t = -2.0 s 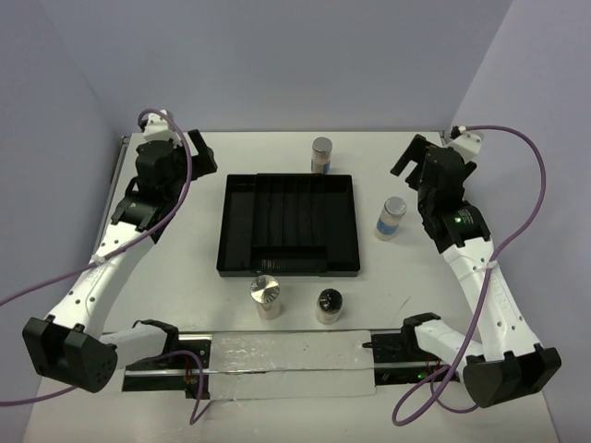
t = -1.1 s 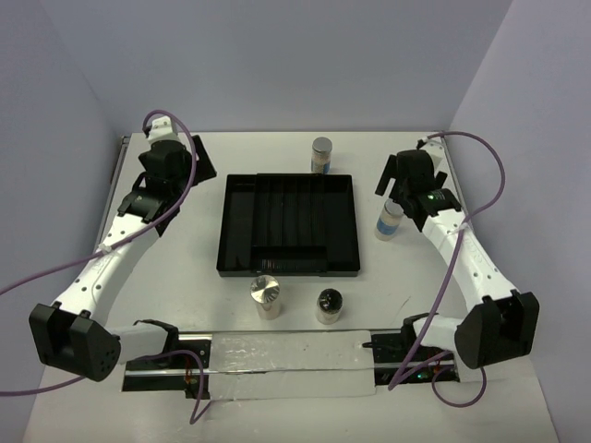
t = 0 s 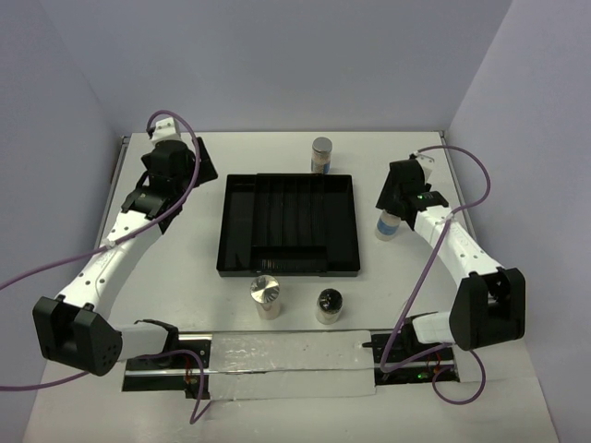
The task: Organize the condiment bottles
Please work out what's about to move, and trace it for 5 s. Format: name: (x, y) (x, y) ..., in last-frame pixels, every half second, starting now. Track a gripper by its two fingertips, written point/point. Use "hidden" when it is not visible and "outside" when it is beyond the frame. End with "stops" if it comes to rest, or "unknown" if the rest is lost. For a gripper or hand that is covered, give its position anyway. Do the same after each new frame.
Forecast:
blue-label bottle with silver cap: (390, 219) (380, 176) (349, 184) (341, 186) (339, 193) stops
blue-label bottle with silver cap: (321, 157) (321, 157) (321, 157) (321, 157) (321, 157) (321, 157) (321, 157) (319, 154) (324, 151) (334, 164) (338, 189)
robot's left gripper: (177, 174)/(209, 164) (168, 175)/(199, 162) (163, 179)/(194, 165) (161, 179)/(192, 164) (161, 179)/(192, 165) (161, 181)/(193, 167) (159, 181)/(191, 167) (159, 181)/(190, 167) stops
robot's right gripper: (386, 204)/(407, 211) (378, 159)/(401, 166) (341, 167)/(363, 169) (332, 172)/(353, 173) (324, 174)/(354, 176) (311, 142)/(341, 144) (307, 148)/(335, 148) (311, 148)/(330, 148) (317, 114)/(339, 117) (339, 164)/(363, 166) (346, 195)/(369, 196)

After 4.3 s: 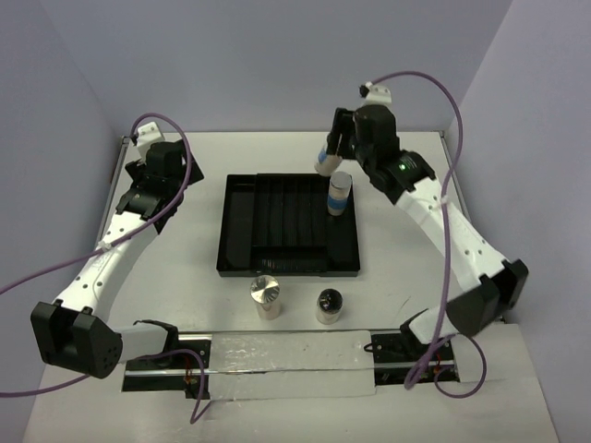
blue-label bottle with silver cap: (332, 153) (336, 179) (340, 205) (340, 223) stops
robot's left gripper: (158, 182)/(189, 167) (155, 183)/(187, 169) (157, 184)/(188, 170) (158, 184)/(189, 170) (159, 185)/(190, 170) (221, 204)/(254, 202) (266, 271)/(301, 279) (246, 279)/(283, 281) (247, 289)/(282, 291) (251, 290)/(282, 291) (247, 288)/(276, 289)
robot's right gripper: (330, 137)/(354, 139) (347, 182)/(371, 184) (342, 202)/(364, 203) (331, 209)/(353, 209) (328, 204)/(360, 204) (339, 215)/(373, 214) (343, 214)/(378, 214) stops

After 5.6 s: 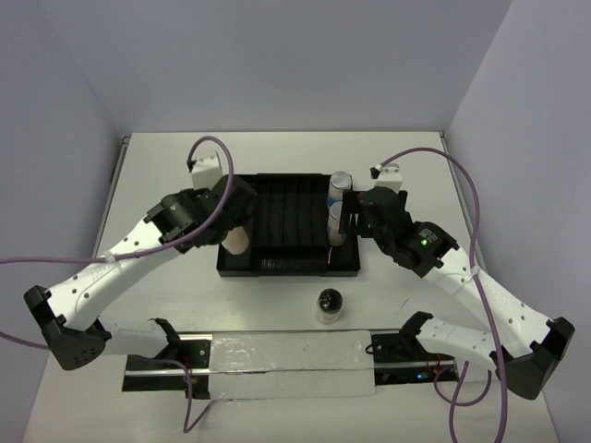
glass jar with shiny metal lid: (231, 231) (229, 199) (232, 207) (234, 212) stops
small jar with black lid: (329, 305) (329, 305) (329, 305) (329, 305) (329, 305) (325, 298) (308, 264) (292, 254) (285, 254) stops
robot's left gripper: (209, 218)/(238, 212) (214, 187)/(240, 182) (216, 197)/(241, 193) (218, 203)/(244, 198) (213, 191)/(245, 183) (203, 177)/(237, 165) (192, 173)/(227, 161) (180, 171)/(216, 158) stops
robot's right gripper: (343, 215)/(377, 216) (333, 230)/(366, 226) (315, 275)/(347, 266) (312, 294)/(343, 283) (315, 304)/(346, 293) (324, 302)/(346, 294) (299, 254)/(323, 245) (282, 249)/(303, 240) (275, 255)/(295, 246) (271, 245)/(302, 233) (351, 166)/(385, 175)

